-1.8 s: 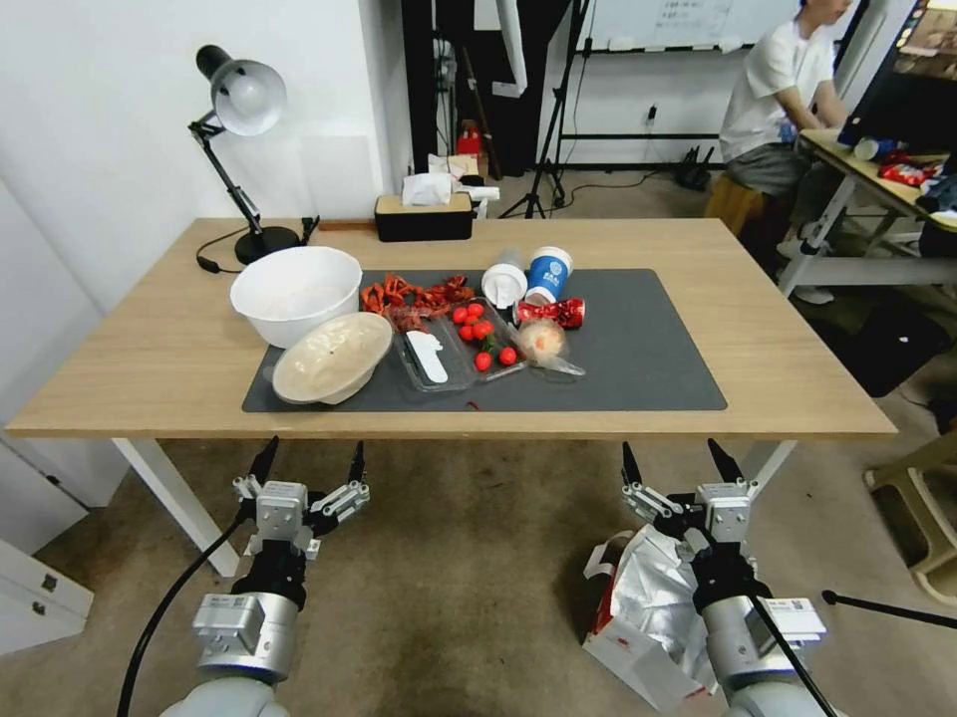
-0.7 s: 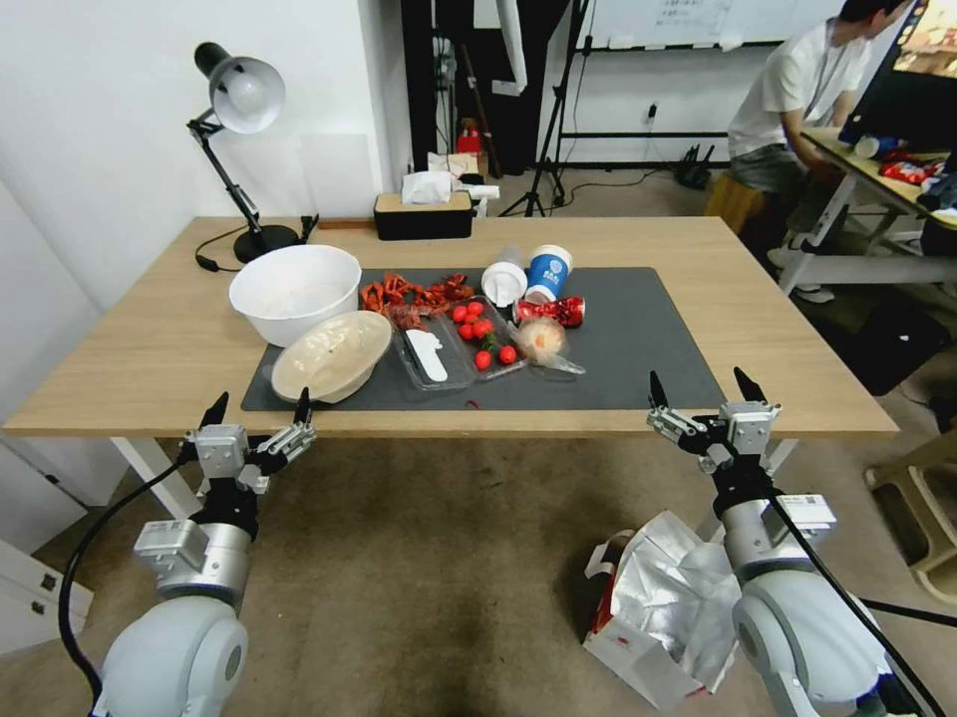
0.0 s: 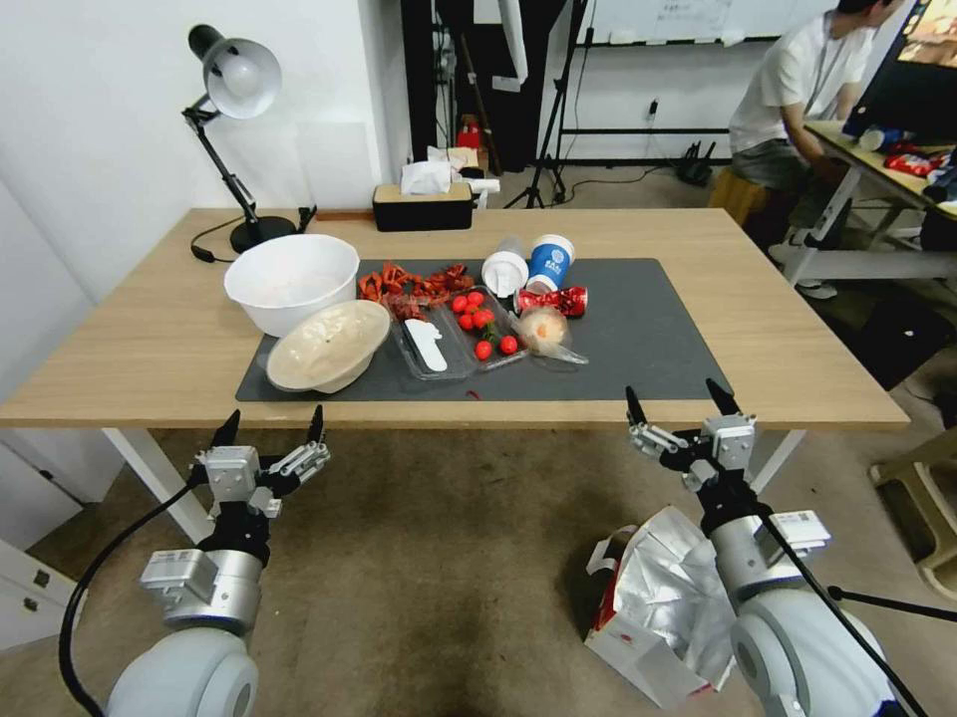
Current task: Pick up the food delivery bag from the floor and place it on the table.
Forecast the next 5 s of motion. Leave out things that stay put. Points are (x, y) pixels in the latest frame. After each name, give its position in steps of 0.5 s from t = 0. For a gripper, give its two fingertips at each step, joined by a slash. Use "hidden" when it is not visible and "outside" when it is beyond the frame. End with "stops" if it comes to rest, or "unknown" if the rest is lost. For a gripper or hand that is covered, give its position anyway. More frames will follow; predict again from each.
white and red delivery bag: (670, 606) (673, 602) (676, 600) (679, 596) (682, 593) (685, 590) (689, 588) (693, 585) (697, 582) (703, 578) (709, 574)
robot's left gripper: (243, 411)/(323, 406) (257, 416)/(335, 413) (262, 416)/(339, 413) (273, 416)/(348, 414) (271, 414)/(347, 413) (273, 414)/(349, 414) (274, 417)/(349, 416) (274, 414)/(350, 414) stops

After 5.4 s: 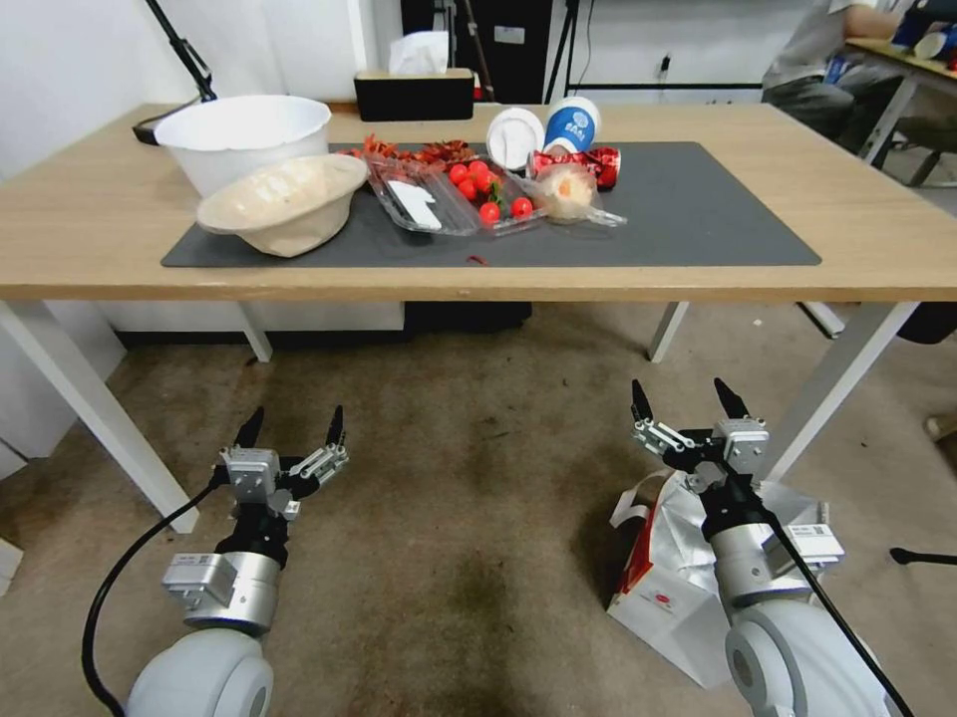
white and red delivery bag: (713, 571) (719, 566) (727, 562) (733, 555) (739, 549) (742, 545) stops
robot's left gripper: (265, 409)/(341, 407) (270, 413)/(344, 412) (272, 415)/(345, 414) (274, 418)/(349, 418) (273, 417)/(348, 416) (272, 417)/(347, 417) (254, 415)/(329, 410) (243, 423)/(318, 415) stops
robot's right gripper: (716, 381)/(637, 383) (715, 383)/(636, 384) (714, 386)/(636, 387) (717, 387)/(638, 388) (718, 389)/(640, 389) (720, 389)/(641, 389) (784, 439)/(697, 432) (896, 523)/(801, 501) (898, 547)/(811, 517) (864, 554)/(812, 531) (853, 551)/(846, 548)

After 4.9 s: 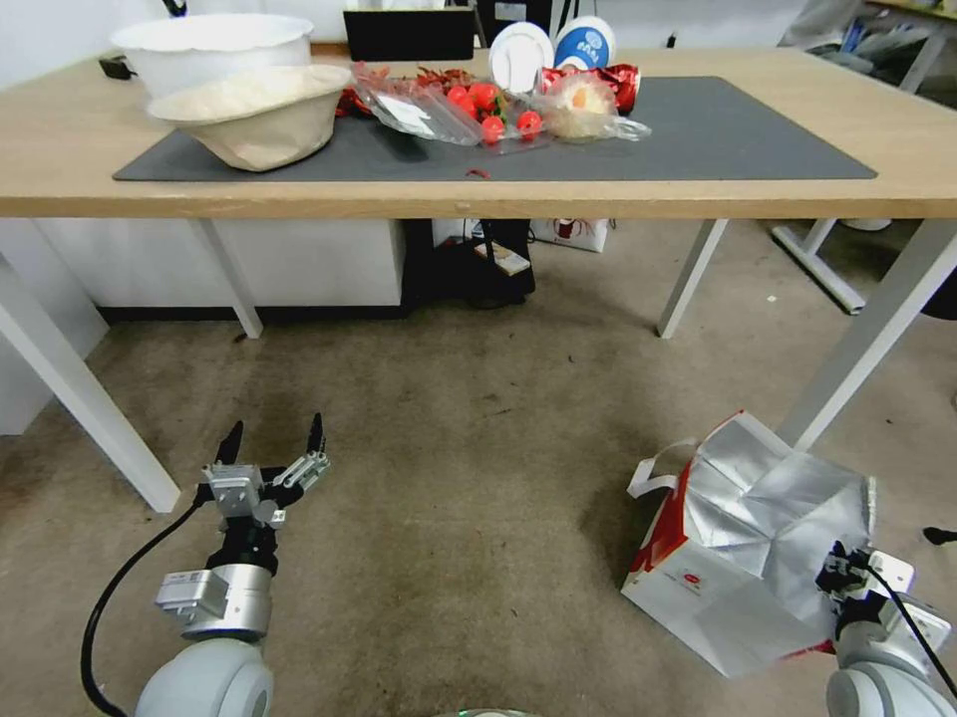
white and red delivery bag: (749, 545) (745, 545) (652, 523) (608, 561) (571, 589) (556, 592) (547, 592) (541, 592) (543, 587) stops
robot's left gripper: (243, 422)/(319, 414) (239, 422)/(314, 413) (234, 417)/(310, 409) (218, 406)/(297, 397) (204, 398)/(284, 390) (207, 406)/(288, 397) (209, 408)/(291, 401) (217, 410)/(301, 409) stops
robot's right gripper: (857, 553)/(841, 545) (840, 550)/(839, 550) (737, 483)/(736, 483) (601, 449)/(601, 450) (569, 441)/(569, 441) (566, 445)/(566, 445) (555, 450)/(554, 450) (547, 452)/(547, 452) (552, 441)/(552, 441) stops

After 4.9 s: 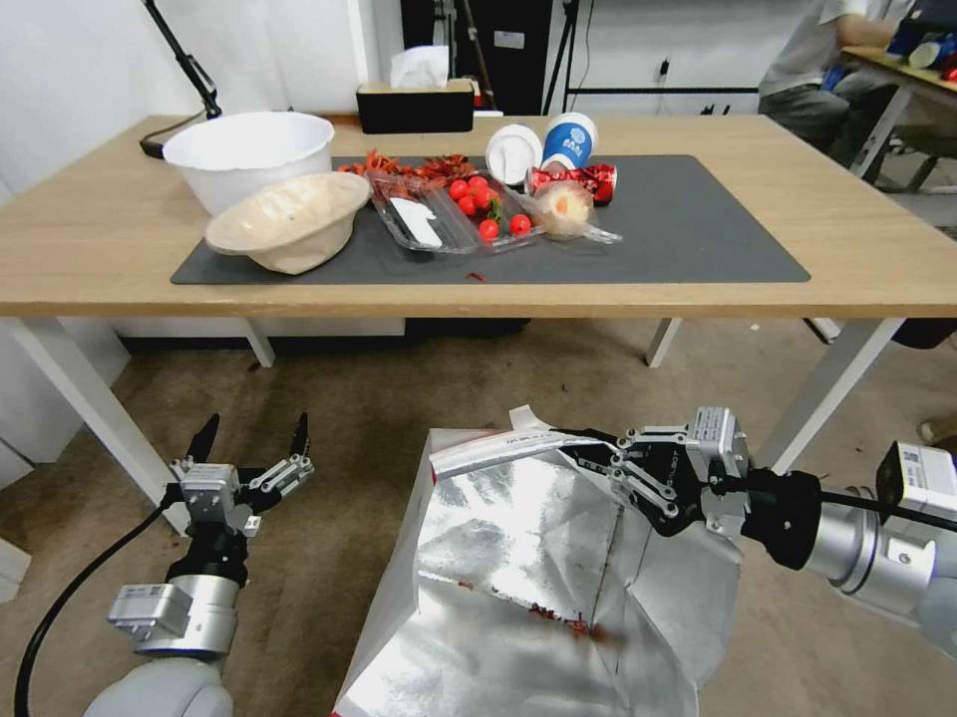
white and red delivery bag: (543, 584) (544, 583) (546, 581) (549, 580) (552, 578) (555, 577) (557, 576) stops
robot's right gripper: (553, 439)/(553, 439) (555, 437)/(555, 437) (556, 435)/(556, 436) (558, 432)/(558, 432) (560, 429)/(560, 430) (564, 425)/(564, 425) (567, 421)/(567, 421) (569, 418)/(569, 418) stops

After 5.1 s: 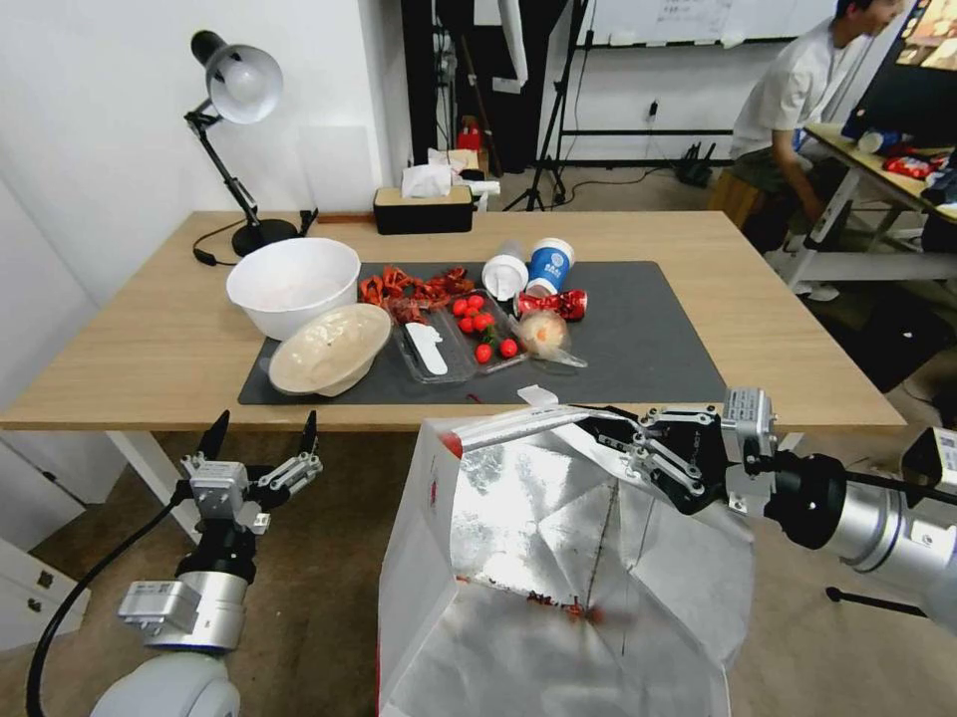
white and red delivery bag: (564, 577) (564, 577) (591, 480) (656, 384) (729, 295) (748, 254) (706, 254) stops
robot's left gripper: (231, 411)/(315, 412) (232, 405)/(316, 406) (238, 408)/(320, 409) (250, 412)/(329, 414) (260, 415)/(338, 418) (260, 413)/(338, 417) (265, 415)/(342, 419) (252, 415)/(329, 417) stops
robot's right gripper: (572, 415)/(572, 415) (573, 415)/(573, 415) (607, 338)/(607, 338) (904, 146)/(904, 146) (899, 197)/(899, 197) (880, 213)/(869, 205) (910, 201)/(866, 180) (806, 320)/(720, 329) (771, 397)/(695, 405) stops

